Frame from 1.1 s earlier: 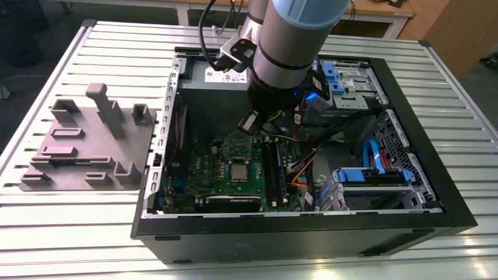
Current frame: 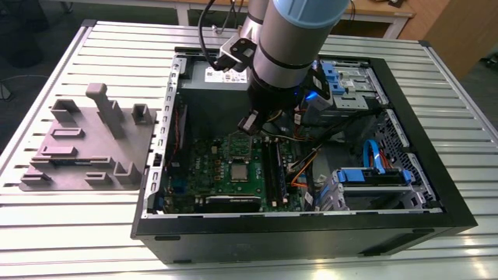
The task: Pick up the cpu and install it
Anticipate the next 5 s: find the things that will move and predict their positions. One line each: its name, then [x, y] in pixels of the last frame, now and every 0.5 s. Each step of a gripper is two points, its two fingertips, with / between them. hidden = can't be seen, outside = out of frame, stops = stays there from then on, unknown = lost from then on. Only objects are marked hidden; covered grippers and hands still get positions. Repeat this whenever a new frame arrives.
gripper: [258, 131]/[258, 131] [258, 130]/[258, 131] [257, 131]/[257, 132] [257, 133]/[257, 134] [257, 135]/[257, 135] [257, 136]/[256, 136] [256, 138]/[256, 138] [256, 139]/[256, 139] stops

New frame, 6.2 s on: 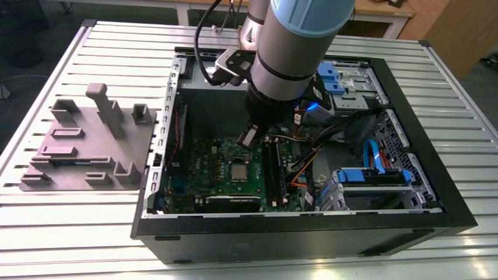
metal CPU socket load plate: [239, 154] [239, 168] [239, 173] stops
gripper: [256, 145]/[256, 145] [256, 146]/[256, 146] [256, 147]/[256, 148] [255, 150]/[255, 151] [255, 151]/[254, 151] [255, 151]/[254, 151] [255, 151]/[254, 151] [257, 151]/[257, 151] [262, 148]/[262, 149] [266, 144]/[266, 144] [267, 142]/[267, 142]

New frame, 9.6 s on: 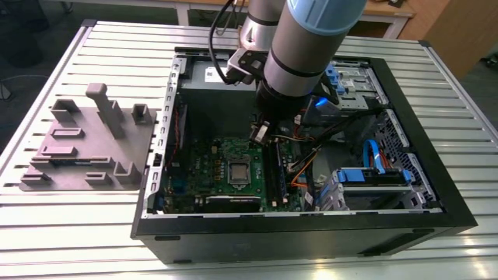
thin metal socket lever: [251, 149] [251, 149] [252, 150] [252, 152] [252, 153] [252, 154] [252, 155] stops
gripper: [264, 142]/[264, 142] [263, 142]/[263, 143] [263, 144]/[263, 145] [263, 148]/[263, 148] [263, 150]/[263, 151] [263, 151]/[262, 151] [261, 153]/[261, 153] [261, 154]/[261, 154] [260, 155]/[260, 155] stops

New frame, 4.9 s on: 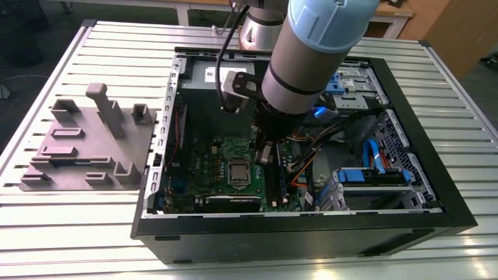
thin metal socket lever: [252, 159] [252, 160] [252, 161] [252, 162] [252, 163] [252, 164] [252, 166] [253, 167] stops
gripper: [260, 158]/[260, 159] [260, 160]/[260, 160] [260, 163]/[260, 163] [260, 165]/[260, 165] [260, 166]/[260, 166] [260, 169]/[260, 169] [260, 171]/[260, 171] [260, 173]/[260, 174] [259, 176]/[259, 176] [259, 178]/[259, 179] [259, 180]/[259, 180]

